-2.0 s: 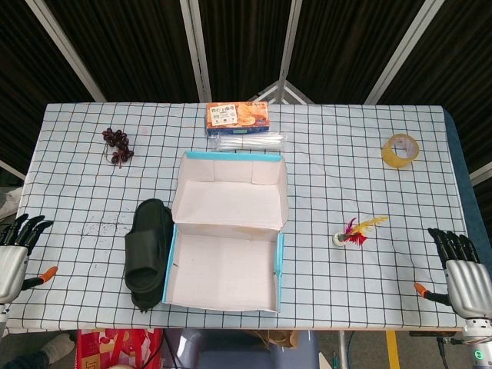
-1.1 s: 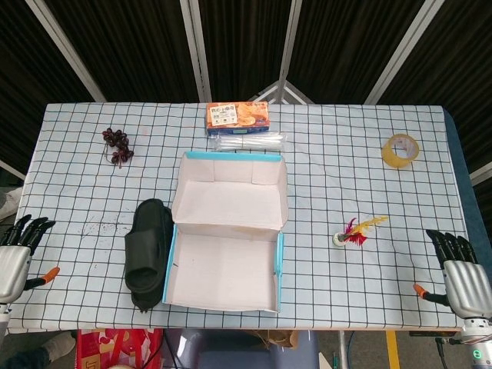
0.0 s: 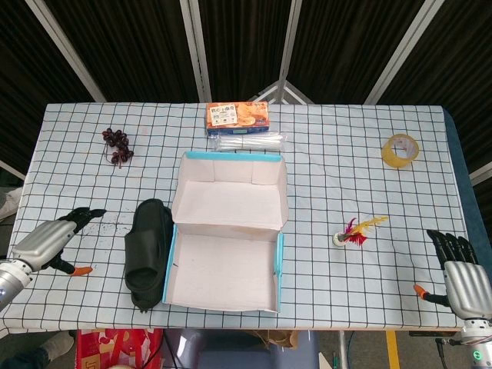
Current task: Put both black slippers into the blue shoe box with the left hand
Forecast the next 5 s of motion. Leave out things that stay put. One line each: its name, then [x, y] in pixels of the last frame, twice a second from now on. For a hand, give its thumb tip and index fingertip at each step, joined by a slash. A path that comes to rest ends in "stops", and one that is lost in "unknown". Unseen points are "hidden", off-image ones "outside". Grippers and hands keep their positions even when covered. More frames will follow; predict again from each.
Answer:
black slipper: [148, 246] [148, 246] [148, 246] [148, 246] [148, 246] [146, 244] [145, 243] [141, 240] [135, 232] [135, 207] [158, 183]
left robot hand: [92, 269]/[106, 211] [122, 270]/[137, 218] [130, 271]/[143, 219] [134, 271]/[145, 221] [139, 275]/[151, 225] [140, 269]/[150, 224] [137, 267]/[147, 225] [129, 264]/[143, 225] [124, 257]/[138, 219] [120, 242]/[140, 208] [135, 227]/[169, 207]

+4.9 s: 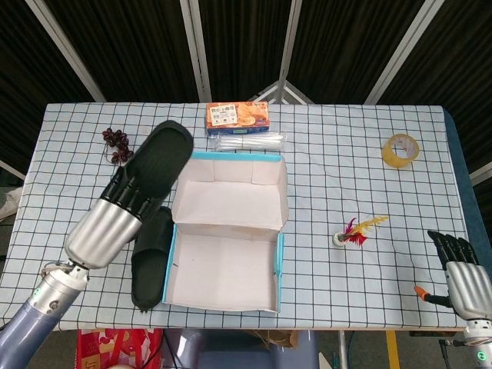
black slipper: [148, 175] [199, 214] [224, 231] [222, 227] [225, 232] [222, 234] [221, 237] [224, 236] [226, 240] [225, 244] [223, 245]
left robot hand: [128, 224]/[159, 201] [163, 239]/[207, 231] [181, 240]/[233, 243] [183, 234]/[233, 239] [187, 237]/[236, 244] [186, 238]/[234, 244] [188, 241]/[234, 247] [190, 240]/[234, 245] [192, 244]/[236, 250] [192, 247]/[236, 253] [191, 248]/[234, 253]

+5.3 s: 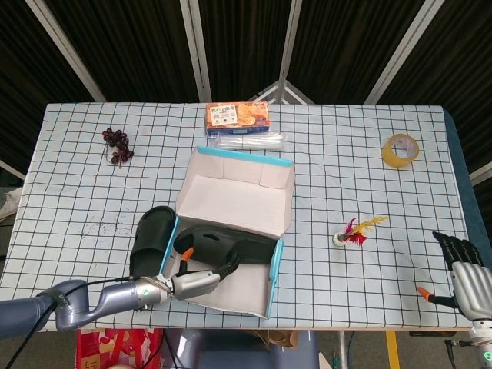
black slipper: [224, 245] [216, 239] [220, 235] [231, 238] [236, 239] stops
blue shoe box: [227, 231] [218, 224] [222, 219] [235, 220] [241, 221] stops
left robot hand: [192, 248]/[235, 253] [184, 245]/[227, 243] [190, 242]/[235, 238] [201, 242]/[245, 241] [205, 242]/[248, 242] [202, 237]/[249, 235] [200, 233]/[250, 231] [191, 234]/[227, 218] [148, 249]/[169, 210] [137, 254]/[153, 211] [142, 254]/[154, 214]

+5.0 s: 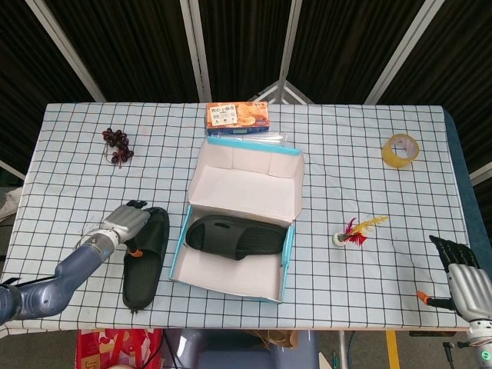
black slipper: [145, 258] [145, 258] [136, 249] [154, 225] [194, 195] [231, 240] [241, 256] [242, 260] [240, 262] [232, 264] [225, 268]
left robot hand: [142, 254]/[155, 214] [144, 254]/[156, 215] [137, 245]/[150, 204] [149, 232]/[180, 197] [175, 219]/[237, 195] [212, 252]/[271, 257] [225, 265]/[279, 270] [228, 269]/[281, 274] [226, 271]/[279, 276] [221, 273]/[271, 278] [218, 277]/[265, 281]

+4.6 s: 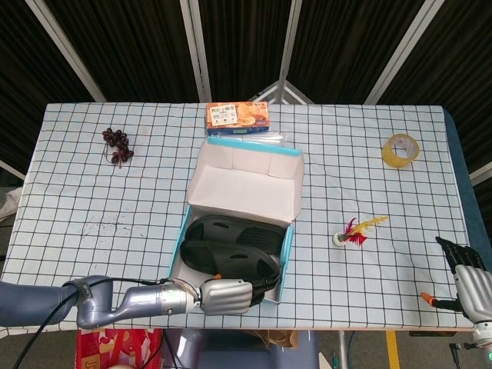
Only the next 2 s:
black slipper: [234, 237] [227, 238] [223, 239] stops
black slipper: [231, 265] [224, 269] [219, 270] stops
blue shoe box: [238, 218] [230, 221] [225, 222] stops
left robot hand: [220, 274]/[270, 279] [218, 278]/[264, 282] [216, 278]/[260, 282] [217, 274]/[265, 274] [218, 271]/[272, 266]

